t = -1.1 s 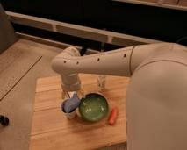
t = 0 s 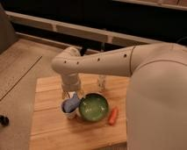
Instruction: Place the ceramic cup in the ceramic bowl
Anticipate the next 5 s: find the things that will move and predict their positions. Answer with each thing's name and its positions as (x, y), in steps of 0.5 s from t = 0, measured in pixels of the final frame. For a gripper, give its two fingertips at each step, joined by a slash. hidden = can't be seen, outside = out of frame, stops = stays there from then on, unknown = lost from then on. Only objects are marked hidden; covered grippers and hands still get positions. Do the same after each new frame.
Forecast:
robot's right gripper: (66, 99)/(84, 97) (66, 99)/(84, 97) (66, 99)/(84, 97) (57, 97)/(75, 94) (46, 101)/(65, 97) (43, 112)/(63, 107) (43, 112)/(63, 107) (44, 110)/(63, 104) (47, 116)/(65, 110) (48, 116)/(66, 110) (52, 117)/(61, 113)

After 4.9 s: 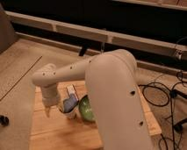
white ceramic cup: (68, 110) (64, 111) (70, 103) (79, 100) (80, 100) (87, 100) (93, 101) (94, 101) (90, 100) (92, 104) (91, 104)
blue sponge: (70, 104) (68, 104) (74, 95) (84, 92) (84, 92) (90, 93) (95, 94) (97, 95) (93, 95) (95, 97) (96, 100)
robot's right gripper: (50, 117)/(62, 113) (57, 112)/(58, 112) (62, 104)/(63, 103) (72, 99)/(74, 98) (73, 99)/(74, 98) (79, 99)/(80, 99) (86, 101)/(87, 100) (87, 100)/(88, 100) (80, 100)/(86, 99) (76, 104)/(94, 100) (77, 103)/(95, 98)

